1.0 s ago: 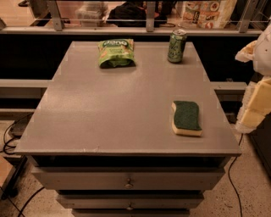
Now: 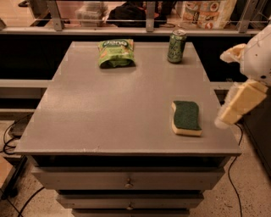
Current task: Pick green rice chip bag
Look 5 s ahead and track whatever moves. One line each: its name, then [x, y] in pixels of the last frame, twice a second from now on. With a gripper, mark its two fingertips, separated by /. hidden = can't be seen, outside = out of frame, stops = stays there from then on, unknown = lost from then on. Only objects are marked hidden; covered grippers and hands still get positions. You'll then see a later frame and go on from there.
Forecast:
robot gripper: [219, 124]/[221, 57] [192, 115]/[204, 54] [163, 103]/[182, 55] [144, 94]/[166, 56] [135, 90]/[159, 55] [128, 82]/[153, 52] [120, 75]/[146, 48] [114, 69]/[140, 44] [110, 66]/[136, 43] [110, 63]/[138, 42] [110, 63]/[138, 43]

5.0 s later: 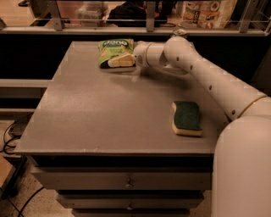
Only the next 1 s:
robot gripper: [110, 63]/[138, 43] [111, 62]/[133, 47] [114, 60]/[125, 50]

